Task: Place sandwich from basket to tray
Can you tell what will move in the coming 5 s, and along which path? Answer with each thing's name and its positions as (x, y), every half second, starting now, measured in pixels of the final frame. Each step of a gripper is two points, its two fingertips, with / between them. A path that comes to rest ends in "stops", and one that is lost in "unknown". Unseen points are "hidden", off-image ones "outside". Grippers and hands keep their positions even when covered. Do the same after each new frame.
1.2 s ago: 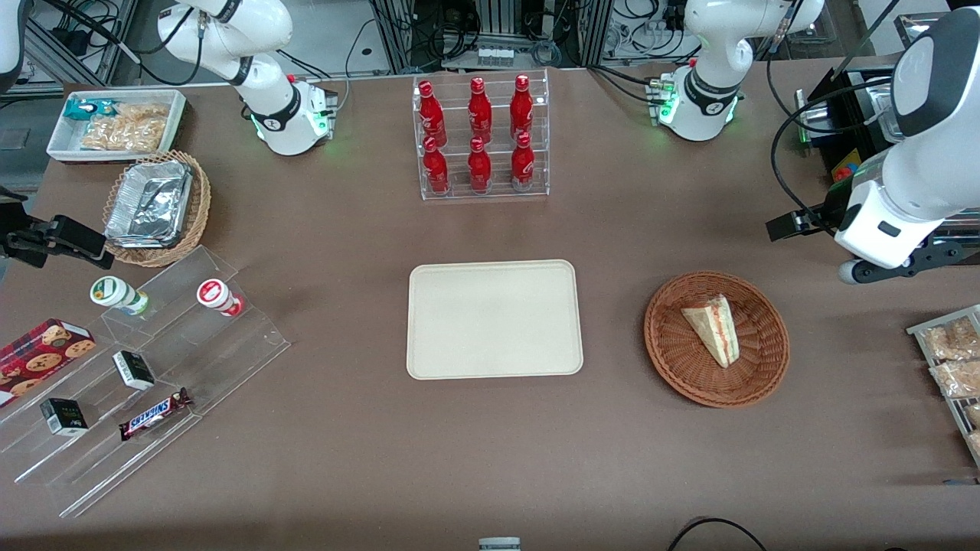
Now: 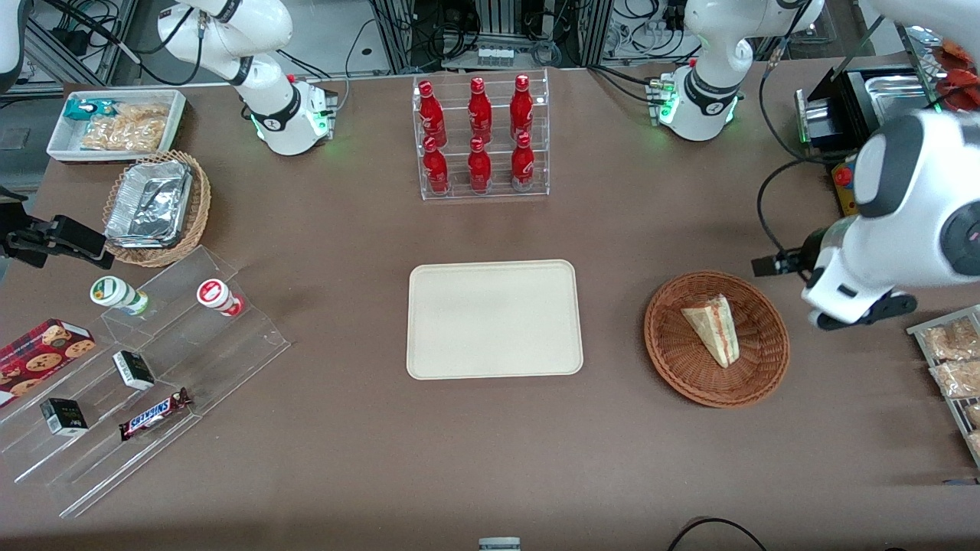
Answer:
wrapped triangular sandwich: (714, 329) (714, 329) (714, 329) (713, 329) (712, 329) (694, 332) (646, 332) hidden (501, 315) hidden hidden
gripper: (760, 267)/(813, 254) (724, 319)/(766, 299) (708, 331)/(745, 306) (700, 333)/(733, 307) (699, 330)/(718, 313) (701, 329)/(708, 324) (618, 313)/(625, 310) (524, 287)/(530, 286) (500, 298)/(508, 296) (492, 319)/(528, 310) (547, 328)/(592, 310)

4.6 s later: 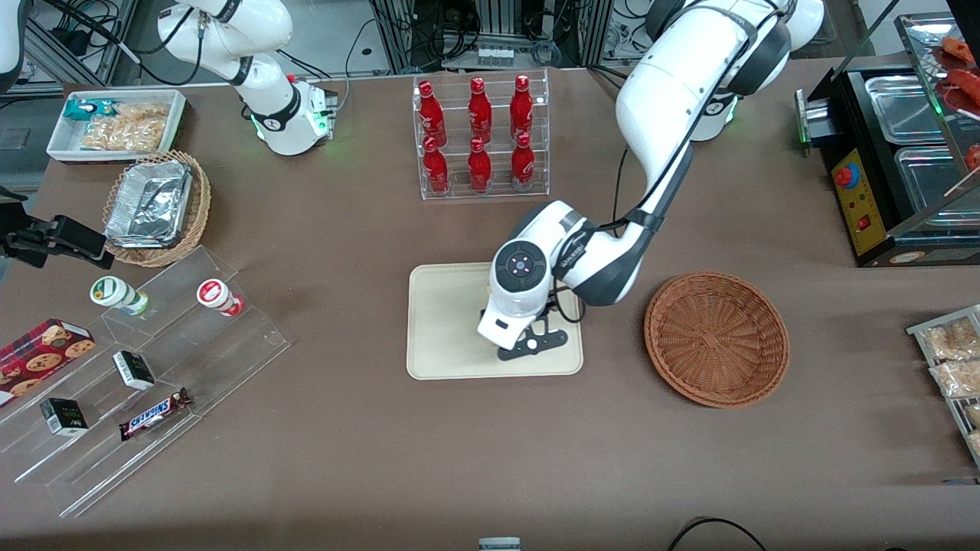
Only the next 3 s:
gripper: (500, 326)/(540, 314) (586, 323)/(635, 306) (741, 269)/(798, 260) (778, 220)/(837, 209) (774, 227)/(833, 216) (789, 222)/(849, 210) (797, 212)/(856, 199)

